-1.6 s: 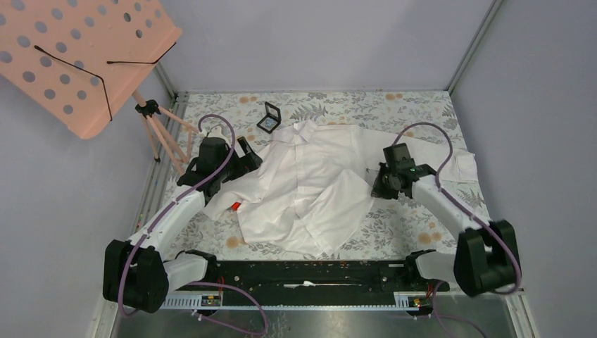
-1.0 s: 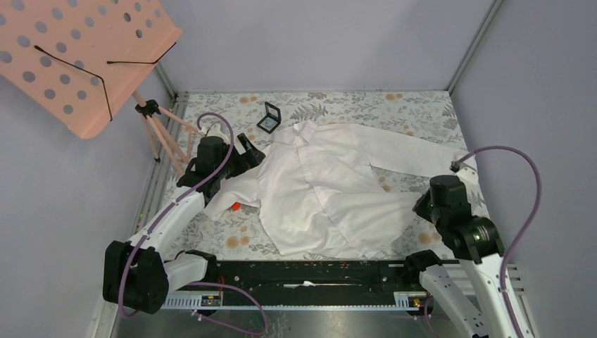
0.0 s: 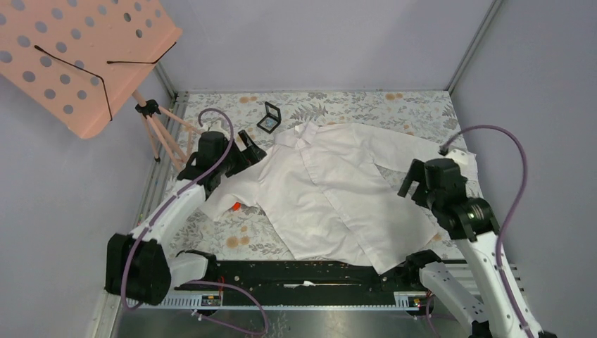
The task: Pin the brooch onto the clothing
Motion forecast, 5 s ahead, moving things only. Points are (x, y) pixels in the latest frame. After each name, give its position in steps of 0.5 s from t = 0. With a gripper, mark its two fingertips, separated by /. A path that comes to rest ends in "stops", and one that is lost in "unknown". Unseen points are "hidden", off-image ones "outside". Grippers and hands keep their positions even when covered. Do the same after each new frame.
robot's left gripper: (244, 164)/(264, 153) (261, 122)/(275, 115) (257, 122)/(265, 117) (263, 120)/(269, 116) (263, 122)/(268, 118) (264, 122)/(269, 118) (266, 121)/(269, 119) stops
robot's right gripper: (404, 186)/(432, 196) (370, 180)/(393, 185) (368, 176)/(389, 182) (368, 176)/(389, 182) (370, 177)/(387, 183) (370, 180)/(385, 185) (368, 182)/(383, 187) stops

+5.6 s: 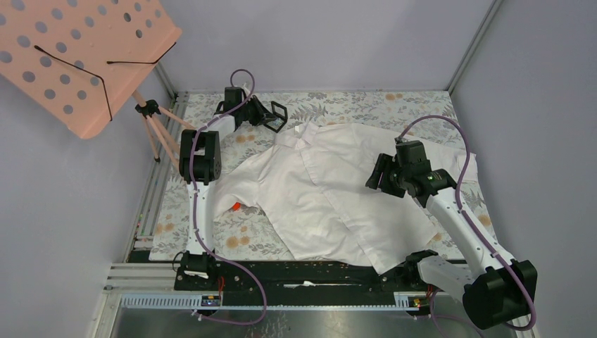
blue and gold brooch: (274, 121) (273, 119) (308, 122) (325, 155) (318, 164) (311, 167) (300, 180) hidden hidden hidden hidden
robot's left gripper: (274, 117)/(274, 117) (269, 117)/(269, 117) (305, 119)/(306, 119) (322, 149)/(322, 149) (315, 157)/(315, 157) (309, 157)/(309, 157) (297, 174)/(298, 174) (291, 173)/(292, 173) (289, 174)/(289, 173) stops
robot's right gripper: (366, 184)/(381, 189) (370, 180)/(385, 184) (354, 176)/(371, 179) (345, 167)/(353, 167) (336, 163)/(340, 163) (324, 176)/(334, 168) (304, 177)/(320, 168) (289, 187)/(302, 179) (285, 186)/(294, 179) (286, 183)/(292, 178) (290, 177)/(290, 177)

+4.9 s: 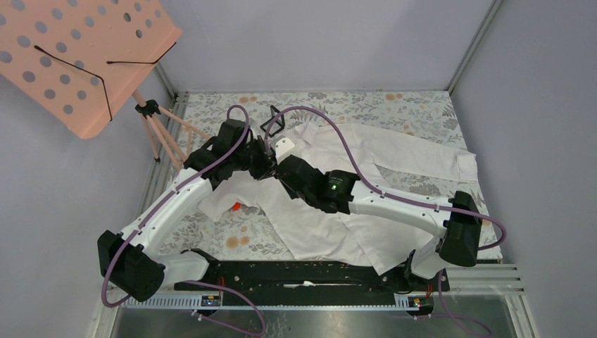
blue and gold brooch: hidden hidden (315, 146) (311, 137) (308, 138) (307, 138) (306, 140) (308, 143) (316, 159) (322, 170) (323, 170)
robot's left gripper: (287, 170)/(287, 170) (270, 172)/(289, 159) (261, 152)/(277, 144) (295, 139)/(300, 142) (299, 141)/(301, 143) (301, 142)/(302, 144) (302, 141)/(302, 142) (303, 143)/(303, 143) (311, 154)/(311, 155) (319, 166)/(319, 167) (319, 168)/(319, 168)
robot's right gripper: (288, 179)/(290, 177) (303, 172)/(303, 172) (317, 150)/(317, 150) (311, 140)/(311, 140) (307, 142)/(307, 142) (306, 143)/(306, 143) (304, 145)/(304, 145) (305, 152)/(311, 148) (319, 153)/(330, 144) (322, 160)/(327, 156) (326, 162)/(330, 158)

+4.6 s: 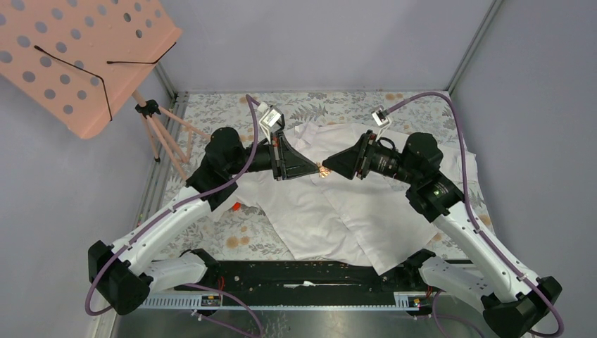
blue and gold brooch: (323, 171) (323, 169) (322, 170) (322, 172) (322, 171) (309, 163) (272, 156) (255, 168) (250, 172) (254, 172) (263, 173)
robot's left gripper: (319, 167)/(319, 167) (319, 166)/(319, 167) (319, 168)/(319, 168) (319, 169)/(319, 169) (319, 169)/(320, 169) (312, 162)/(313, 162) (266, 160)/(267, 160) (251, 168)/(251, 168) (248, 172)/(248, 171) (250, 173)/(251, 173) (261, 169)/(261, 168)
robot's right gripper: (323, 161)/(328, 158) (326, 164)/(330, 160) (324, 166)/(326, 164) (321, 166)/(322, 166) (323, 167)/(327, 164) (333, 166)/(344, 159) (313, 169)/(332, 168) (276, 173)/(294, 172) (276, 170)/(289, 169) (281, 171)/(285, 171) (283, 170)/(283, 170)

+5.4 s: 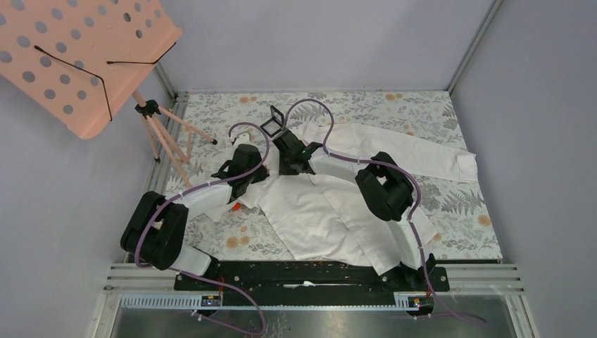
blue and gold brooch: (268, 173) (269, 173) (267, 158) (267, 159) (274, 167) (272, 164) (268, 163) (270, 167) (274, 169) stops
robot's right gripper: (282, 171)/(286, 171) (280, 167)/(283, 167) (286, 170)/(296, 171) (292, 158)/(304, 160) (293, 159)/(304, 161) (293, 160)/(304, 162) (294, 162)/(305, 163) (294, 162)/(305, 164) (294, 163)/(306, 165) (289, 162)/(299, 164) (287, 165)/(294, 166)

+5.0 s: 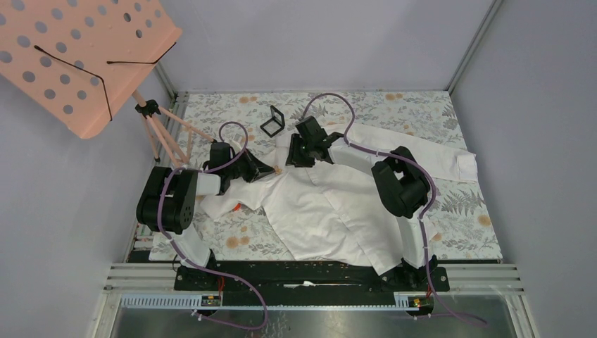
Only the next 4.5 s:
robot's right gripper: (287, 164)/(295, 165) (289, 167)/(289, 167) (286, 166)/(286, 166) (284, 164)/(289, 165) (294, 168)/(305, 170) (295, 168)/(306, 169) (296, 169)/(307, 171) (294, 170)/(305, 172) (294, 171)/(304, 172) (289, 168)/(299, 170)

